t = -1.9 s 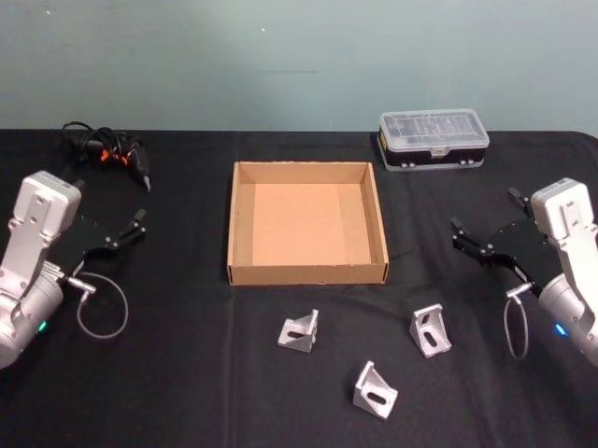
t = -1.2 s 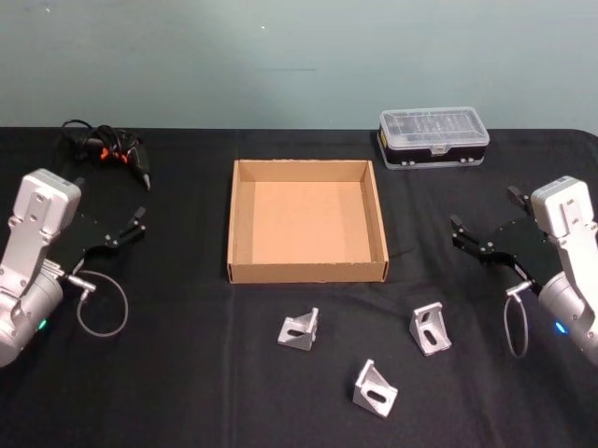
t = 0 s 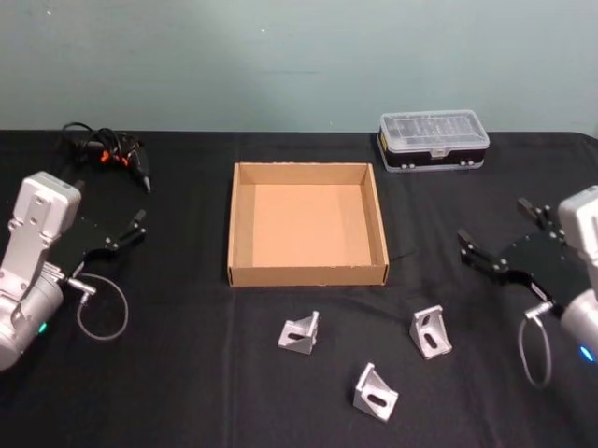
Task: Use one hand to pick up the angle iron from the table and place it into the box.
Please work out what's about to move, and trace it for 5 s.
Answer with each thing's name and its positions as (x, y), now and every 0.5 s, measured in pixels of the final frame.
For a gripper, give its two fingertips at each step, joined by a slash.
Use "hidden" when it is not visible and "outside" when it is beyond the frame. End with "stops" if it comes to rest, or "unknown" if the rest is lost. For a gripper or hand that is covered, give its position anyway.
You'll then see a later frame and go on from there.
silver angle bracket: (430, 330) (430, 330) (430, 330) (430, 330) (430, 330) (430, 330) (435, 328) (411, 259) (386, 235) (362, 212) (346, 204)
robot's right gripper: (465, 235)/(521, 204) (430, 303)/(486, 273) (415, 314)/(470, 291) (405, 323)/(459, 300) (403, 324)/(457, 301) (412, 319)/(447, 304) (417, 317)/(443, 306) (392, 249)/(418, 235) (359, 188)/(382, 177) (330, 194)/(351, 183) (327, 194)/(352, 181)

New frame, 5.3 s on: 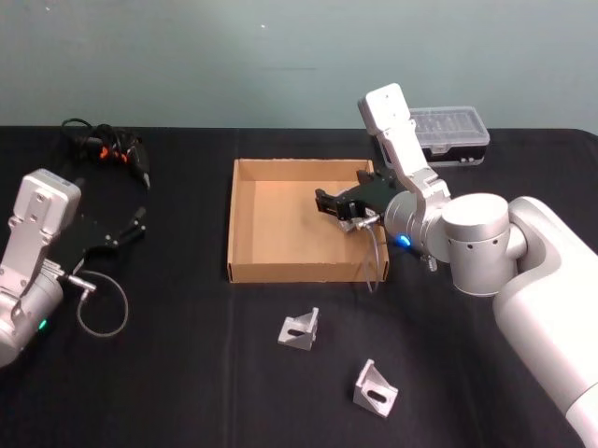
silver angle bracket: (375, 391) (375, 391) (375, 391) (375, 391) (375, 391) (375, 391) (375, 391) (374, 390) (374, 365) (364, 296) (337, 213)
robot's right gripper: (321, 197)/(358, 178) (317, 199)/(363, 177) (329, 222)/(377, 195) (334, 324)/(379, 284) (335, 380)/(378, 333) (338, 405)/(380, 356) (336, 408)/(377, 361) (345, 396)/(368, 369) (347, 386)/(368, 363) (340, 293)/(362, 273) (313, 214)/(333, 197)

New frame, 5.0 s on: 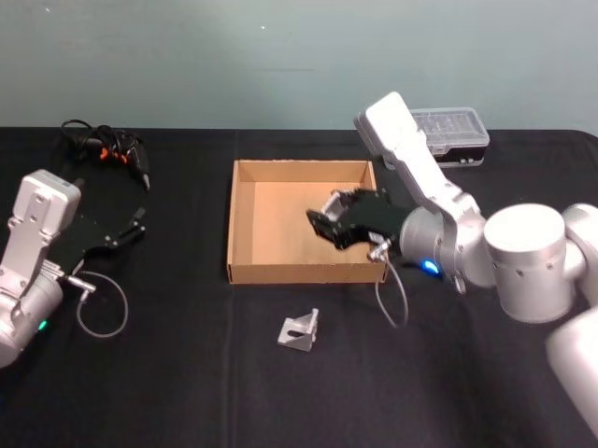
silver angle bracket: (337, 213) (319, 209) (310, 216) (303, 225) (306, 227) stops
robot's right gripper: (313, 214)/(333, 197) (295, 210)/(315, 196) (290, 214)/(309, 201) (285, 218)/(314, 197) (281, 222)/(320, 194) (283, 220)/(323, 190) (289, 244)/(330, 210) (300, 321)/(335, 271) (304, 337)/(335, 286) (295, 338)/(326, 288) (294, 339)/(326, 291)

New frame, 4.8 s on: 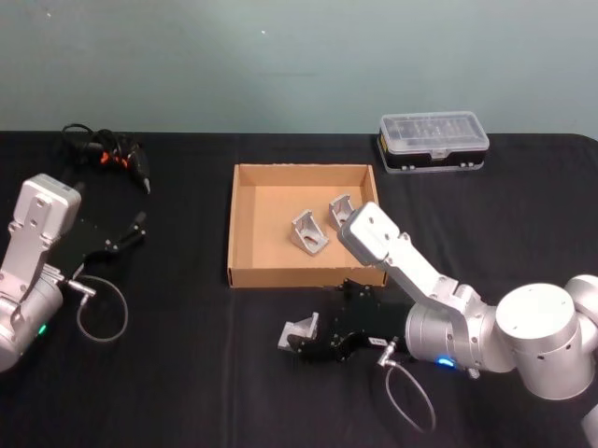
silver angle bracket: (299, 332) (299, 332) (303, 328) (301, 316) (299, 305) (294, 291) (283, 270) (272, 250) (267, 240) (270, 245) (272, 248)
robot's right gripper: (294, 339)/(326, 291) (295, 338)/(326, 291) (301, 327)/(318, 300) (304, 324)/(317, 303) (301, 318)/(315, 297) (299, 271)/(314, 251) (293, 226)/(308, 208) (272, 223)/(286, 206) (262, 229)/(276, 212) (260, 231)/(278, 209) (254, 240)/(286, 201)

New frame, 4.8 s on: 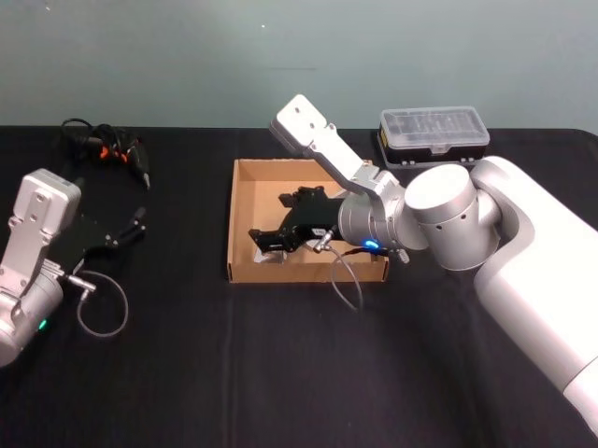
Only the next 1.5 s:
robot's right gripper: (256, 237)/(283, 204) (253, 241)/(287, 200) (264, 233)/(301, 191) (322, 220)/(373, 184)

